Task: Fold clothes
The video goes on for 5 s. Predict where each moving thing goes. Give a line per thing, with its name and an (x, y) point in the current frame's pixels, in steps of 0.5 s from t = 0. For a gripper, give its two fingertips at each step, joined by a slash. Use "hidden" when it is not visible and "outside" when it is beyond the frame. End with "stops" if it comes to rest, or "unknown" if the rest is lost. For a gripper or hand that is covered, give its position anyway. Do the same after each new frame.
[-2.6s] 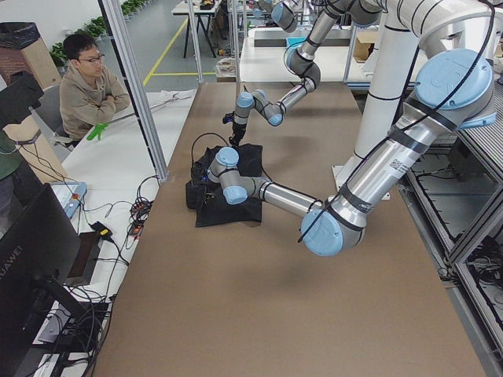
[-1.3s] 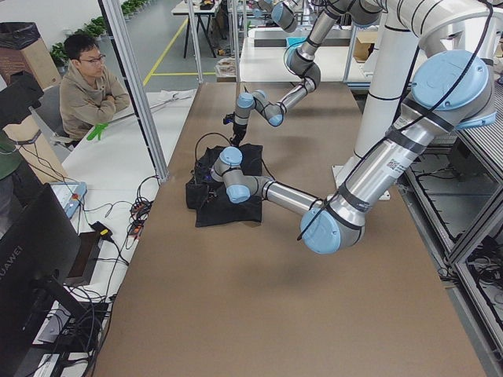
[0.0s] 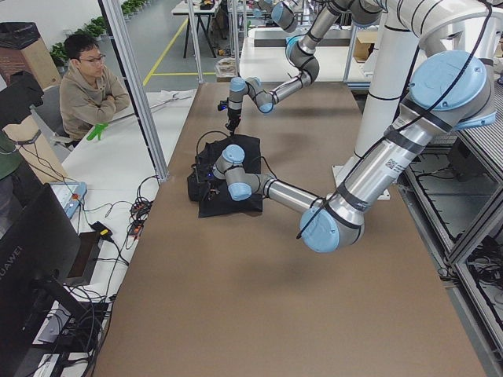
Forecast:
black t-shirt: (228, 176) (229, 174) (229, 171) (229, 170) (230, 170) (235, 170) (239, 170) (250, 169) (272, 168) (280, 167) (281, 167)
left gripper: (209, 200)/(211, 196) (211, 199)/(214, 195) (214, 198)/(216, 194) (215, 197)/(217, 193) (215, 197)/(217, 193) (216, 196)/(219, 193) (217, 196)/(220, 193) (217, 194)/(221, 191) (216, 188)/(223, 188) (225, 192)/(233, 193) (239, 201)/(247, 202)
right gripper: (230, 135)/(233, 136) (238, 131)/(241, 131) (245, 127)/(248, 126) (251, 128)/(255, 128) (257, 132)/(263, 133) (268, 132)/(272, 132) (278, 131)/(281, 132) (294, 134)/(297, 134) (323, 142)/(326, 142) (328, 144)/(333, 143) (321, 144)/(329, 141)

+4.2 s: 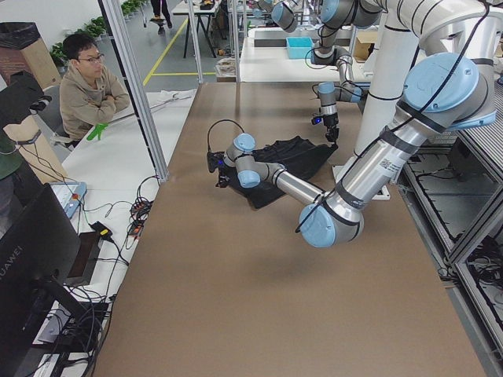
black t-shirt: (280, 167) (281, 167) (281, 167) (281, 167) (281, 167) (276, 169) (264, 172) (257, 173) (253, 174) stops
left gripper: (216, 186)/(224, 187) (230, 195)/(238, 196) (242, 203)/(250, 203) (252, 207)/(258, 208) (258, 209)/(262, 211) (246, 203)/(249, 205) (221, 191)/(224, 192) (206, 181)/(209, 181) (199, 173)/(203, 170) (200, 180)/(203, 177) (201, 190)/(204, 185)
right gripper: (333, 145)/(336, 145) (326, 144)/(332, 143) (320, 144)/(328, 142) (317, 144)/(325, 142) (315, 145)/(323, 143) (315, 145)/(323, 143) (314, 145)/(322, 143) (311, 145)/(319, 143) (306, 145)/(313, 143) (302, 148)/(307, 147) (297, 153)/(302, 152)

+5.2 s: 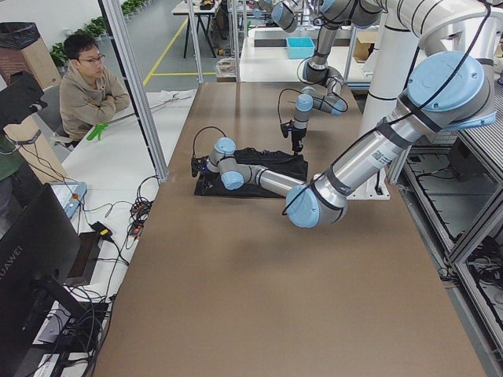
black t-shirt: (252, 174) (252, 174) (252, 174) (252, 174) (262, 171) (273, 168) stops
left gripper: (202, 194)/(204, 189) (202, 196)/(207, 195) (203, 198)/(209, 198) (203, 199)/(211, 199) (204, 200)/(211, 200) (204, 200)/(211, 200) (204, 199)/(212, 199) (204, 199)/(212, 199) (205, 196)/(213, 197) (205, 194)/(213, 194) (206, 191)/(214, 191)
right gripper: (295, 155)/(299, 154) (295, 155)/(299, 155) (295, 155)/(298, 155) (293, 154)/(296, 154) (306, 152)/(309, 152) (321, 150)/(324, 150) (314, 153)/(319, 154) (308, 157)/(314, 157) (311, 158)/(316, 159) (314, 159)/(319, 160) (318, 160)/(323, 161)

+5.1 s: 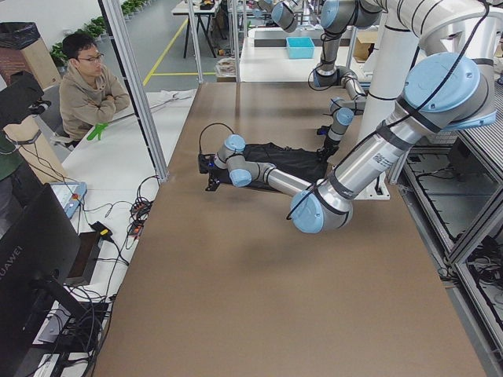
left gripper: (206, 190)/(214, 191) (225, 190)/(233, 191) (244, 190)/(251, 191) (264, 190)/(270, 192) (286, 193)/(292, 194) (308, 197)/(315, 197) (320, 199)/(326, 199) (322, 199)/(327, 200) (324, 199)/(328, 201) (325, 192)/(328, 194) (325, 184)/(328, 185)
right gripper: (319, 160)/(324, 161) (319, 158)/(324, 158) (319, 155)/(323, 156) (319, 153)/(323, 153) (319, 153)/(323, 153) (319, 153)/(323, 154) (318, 153)/(322, 154) (317, 153)/(321, 153) (315, 152)/(319, 153) (315, 148)/(319, 149) (316, 144)/(319, 145)

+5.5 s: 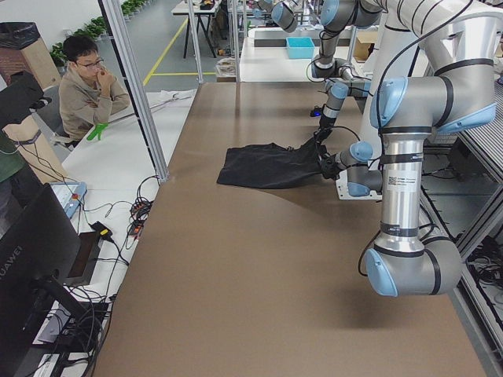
black t-shirt: (275, 165) (278, 164) (272, 165) (263, 166) (257, 166) (252, 166) stops
left gripper: (325, 176)/(328, 177) (327, 173)/(330, 175) (304, 170)/(307, 171) (275, 167)/(279, 168) (247, 172)/(252, 171) (220, 177)/(226, 176) (218, 177)/(225, 176) (216, 173)/(223, 174) (215, 170)/(221, 171) (218, 172)/(223, 172) (218, 179)/(222, 178)
right gripper: (316, 140)/(319, 141) (319, 133)/(322, 134) (302, 131)/(306, 131) (282, 129)/(285, 130) (253, 135)/(258, 135) (223, 142)/(231, 141) (217, 135)/(227, 132) (234, 141)/(242, 139) (251, 146)/(257, 147) (241, 147)/(246, 148) (230, 147)/(235, 148)

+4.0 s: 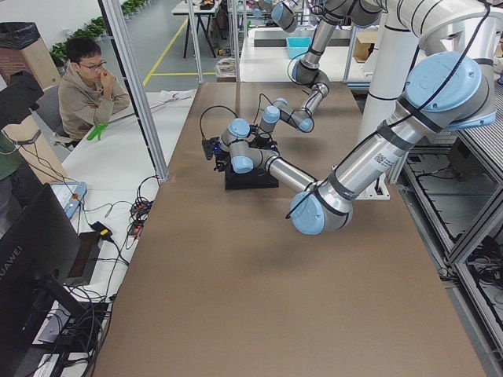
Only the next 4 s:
left gripper: (215, 170)/(221, 171) (218, 172)/(223, 172) (216, 182)/(220, 180) (203, 206)/(207, 206) (189, 230)/(194, 231) (177, 278)/(182, 280) (166, 334)/(171, 337) outside outside
right gripper: (253, 147)/(259, 148) (239, 147)/(244, 148) (230, 147)/(235, 148) (229, 147)/(233, 148) (229, 147)/(232, 148) (223, 128)/(227, 127) (215, 101)/(220, 100) (222, 84)/(228, 82) (229, 68)/(234, 68)

